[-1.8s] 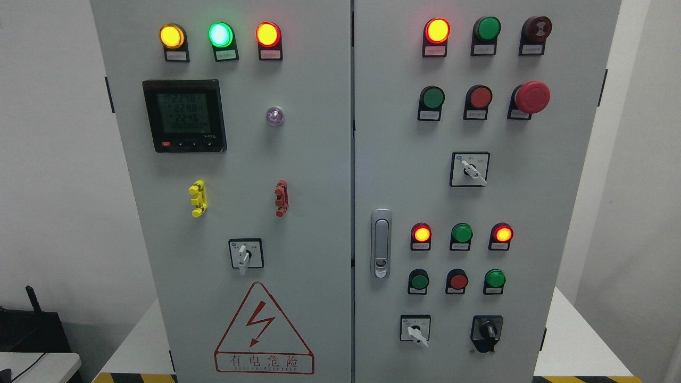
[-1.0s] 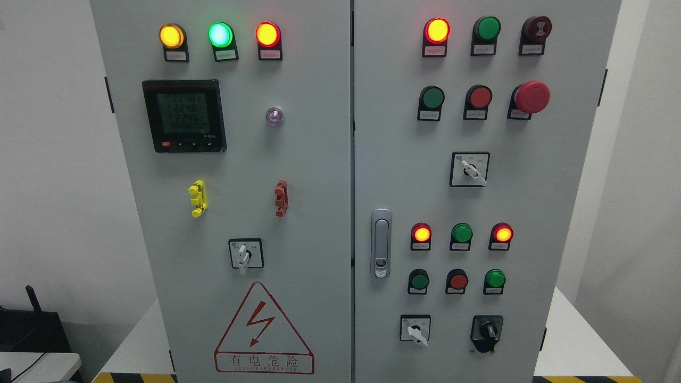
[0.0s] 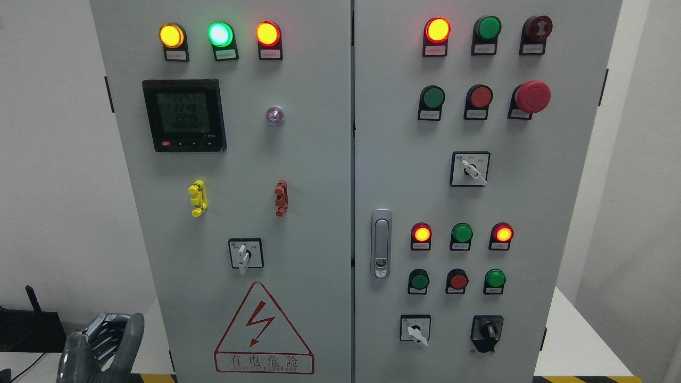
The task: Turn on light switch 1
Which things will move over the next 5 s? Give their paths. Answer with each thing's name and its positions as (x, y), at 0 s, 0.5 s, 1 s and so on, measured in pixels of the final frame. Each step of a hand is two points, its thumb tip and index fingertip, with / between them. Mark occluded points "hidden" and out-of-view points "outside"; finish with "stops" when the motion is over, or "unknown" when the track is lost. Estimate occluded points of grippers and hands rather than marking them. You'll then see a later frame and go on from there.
robot hand: (137, 315)/(104, 315) (163, 295)/(128, 296) (189, 284)/(152, 285) (211, 279)/(173, 280) (225, 273)/(189, 277) (237, 268)/(211, 278) (243, 265)/(227, 278) (247, 261)/(231, 275) (248, 256)/(232, 270) stops

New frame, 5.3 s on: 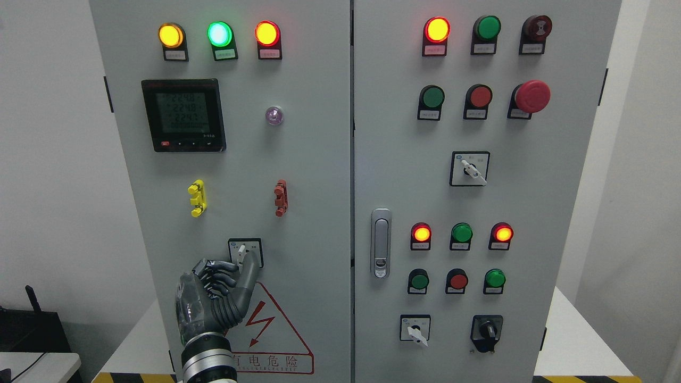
robot hand: (252, 253)/(236, 268) (253, 253)/(236, 267) (253, 252)/(237, 267) (252, 251)/(237, 267) (250, 251)/(237, 266) (249, 250)/(237, 266) (247, 250)/(236, 265) (244, 250)/(234, 263) (240, 248)/(232, 262) (239, 248)/(231, 263) (250, 247)/(231, 264)

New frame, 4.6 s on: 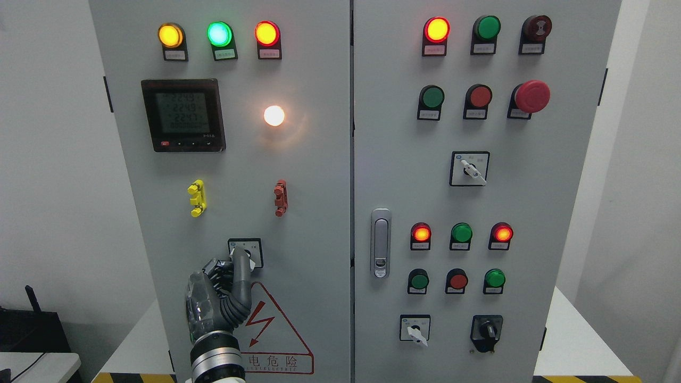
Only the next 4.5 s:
robot hand: (239, 248)/(231, 263) (253, 247)/(231, 264) (249, 271)/(220, 280) (245, 295)/(210, 297) (176, 365)/(142, 360) outside outside outside outside outside

